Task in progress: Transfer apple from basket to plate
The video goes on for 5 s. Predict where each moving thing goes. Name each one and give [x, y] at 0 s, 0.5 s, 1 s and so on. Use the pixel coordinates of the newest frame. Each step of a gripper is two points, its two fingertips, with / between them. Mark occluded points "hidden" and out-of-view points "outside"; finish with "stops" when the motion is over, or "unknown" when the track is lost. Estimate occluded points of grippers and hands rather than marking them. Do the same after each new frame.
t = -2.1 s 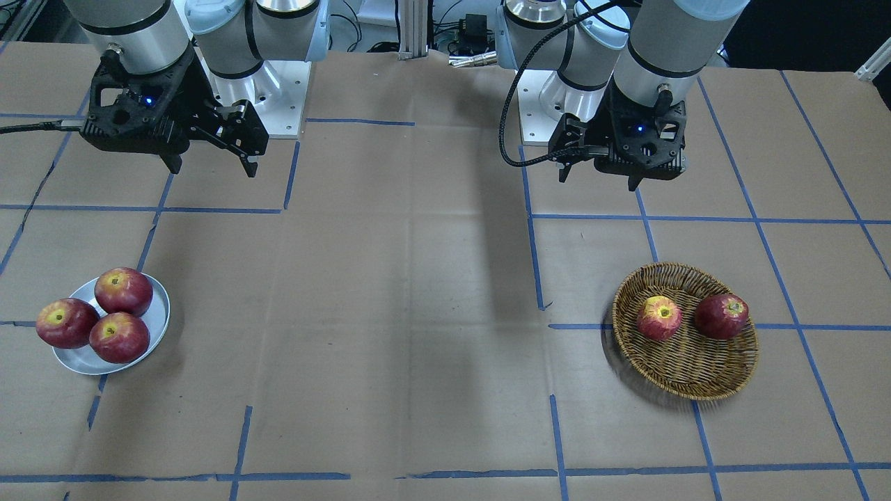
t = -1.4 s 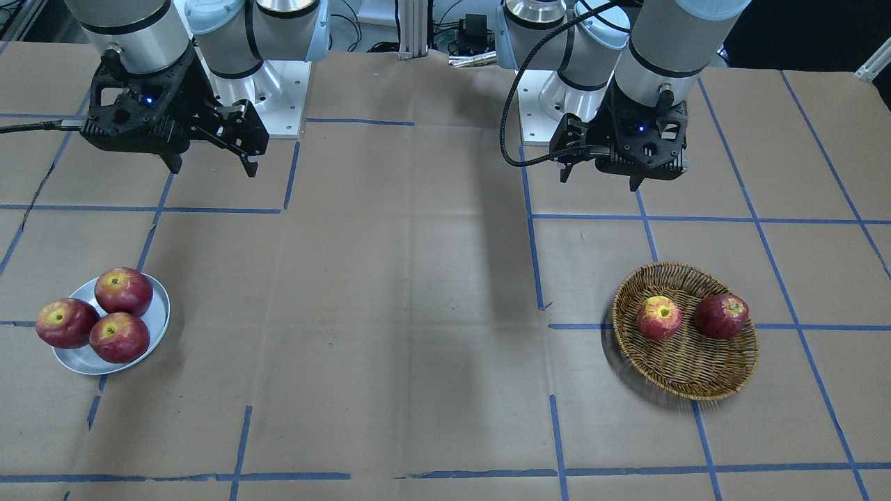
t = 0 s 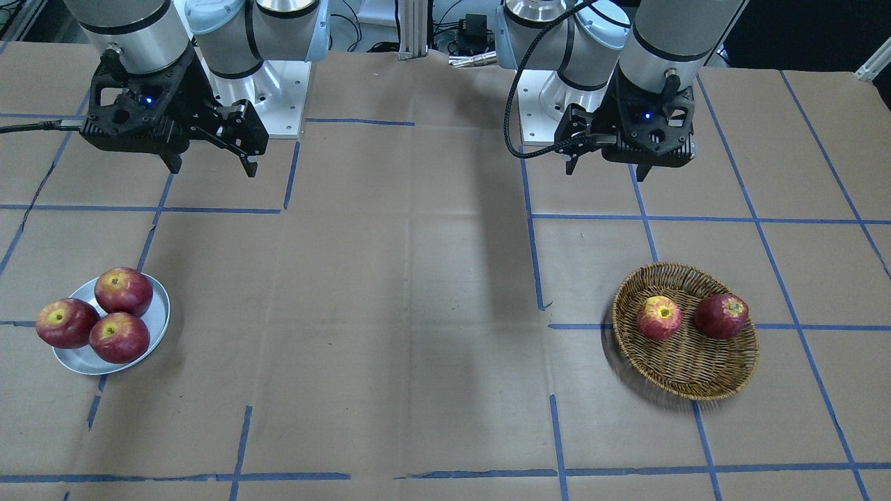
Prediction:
red-yellow apple: [659, 319] [659, 319] [659, 319] [659, 319] [659, 319] [659, 319] [659, 319] [636, 316] [602, 312] [553, 307] [456, 297]
robot's left gripper: [636, 180]/[573, 173] [659, 231]/[597, 222] [705, 310]/[649, 295] [699, 338]/[648, 321] [675, 333]/[628, 315] [672, 332]/[626, 315] [678, 329]/[632, 313] [671, 328]/[635, 315] [664, 326]/[636, 317] [562, 308]/[533, 306] [456, 303]/[427, 304]

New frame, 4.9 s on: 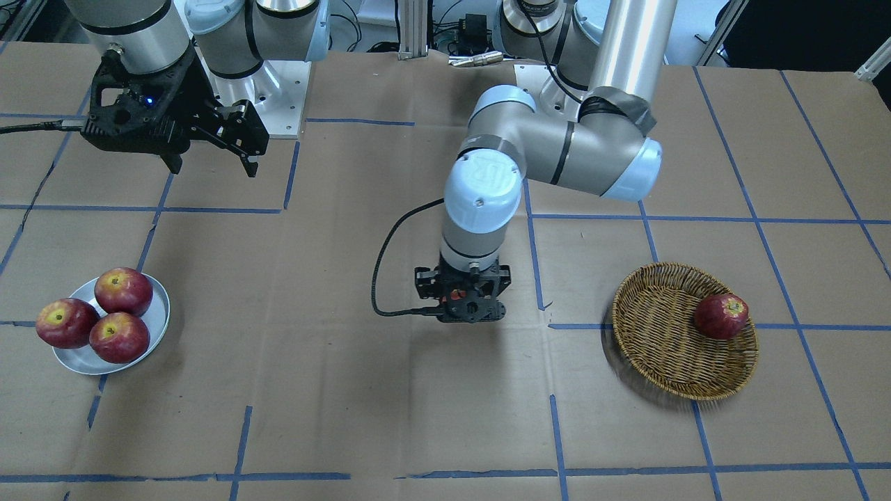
red-yellow apple: [458, 296] [434, 306] [411, 316] stops
robot's left gripper: [466, 302]/[437, 303] [416, 311]/[388, 311] [412, 319]/[384, 320] [416, 321]/[389, 320] [419, 320]/[391, 320] [430, 319]/[388, 319] [432, 320]/[381, 320] [455, 303]/[398, 299] [541, 279]/[480, 267] [578, 241]/[512, 229] [592, 238]/[527, 224]
robot's right gripper: [251, 172]/[182, 168] [251, 171]/[182, 168] [251, 171]/[182, 168] [251, 171]/[182, 168] [251, 171]/[182, 168] [251, 171]/[182, 168] [251, 171]/[182, 168] [250, 171]/[181, 168] [243, 171]/[172, 166] [259, 185]/[188, 179] [340, 228]/[271, 223]

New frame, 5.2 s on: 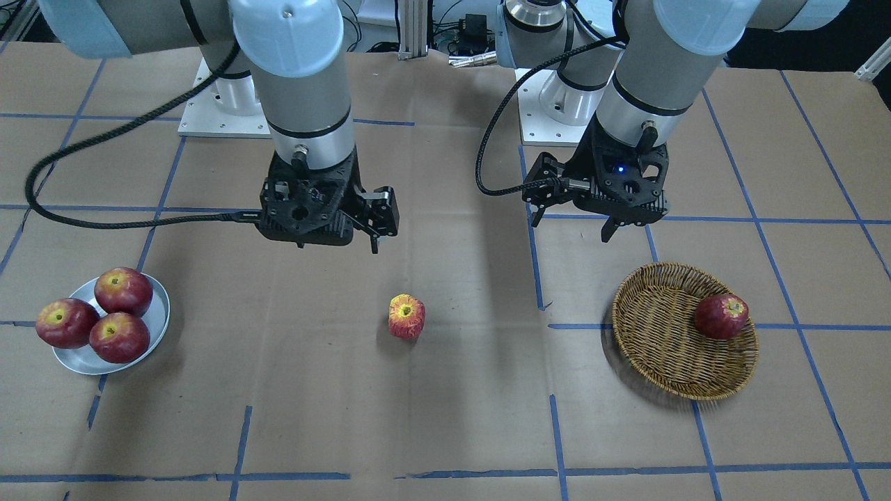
red-yellow apple: [406, 317] [406, 317] [406, 317] [406, 317] [406, 317] [352, 312] [262, 302] [154, 295] [61, 296] [67, 304] [70, 306]
robot's left gripper: [601, 238]/[537, 224] [629, 226]/[565, 217] [626, 208]/[563, 198] [615, 206]/[553, 195] stops
robot's right gripper: [372, 245]/[305, 240] [419, 277]/[360, 272] [427, 310]/[373, 306] [434, 321]/[383, 318] [429, 319]/[387, 317] [416, 318]/[387, 316] [300, 299]/[264, 298] [130, 289]/[92, 294] [90, 297]/[54, 304] [95, 305]/[62, 312] [94, 304]/[58, 312]

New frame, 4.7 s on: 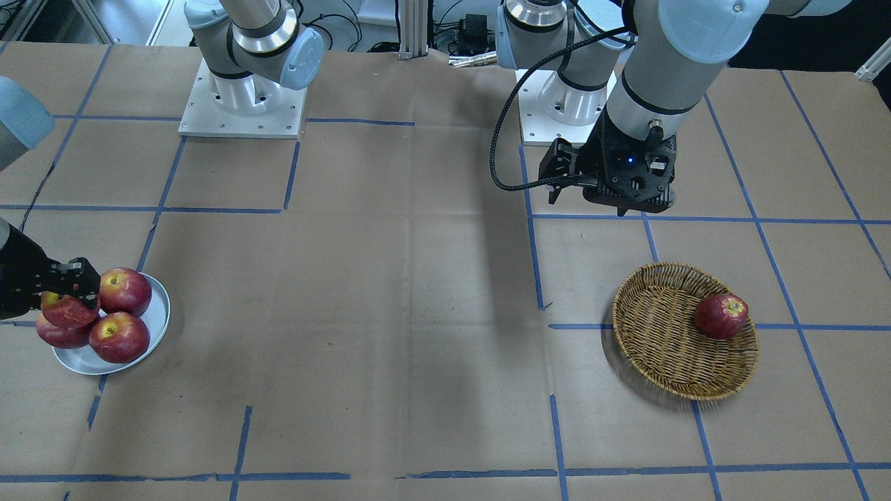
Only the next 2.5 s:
robot's left gripper: [616, 211]/[554, 200] [615, 212]/[554, 201] [612, 212]/[552, 201] [617, 207]/[555, 195] [622, 204]/[559, 193] [627, 196]/[563, 185]
robot's right gripper: [95, 305]/[62, 312] [97, 303]/[53, 312] [96, 297]/[32, 310] [120, 264]/[47, 277] [209, 205]/[136, 208] [249, 182]/[178, 182]

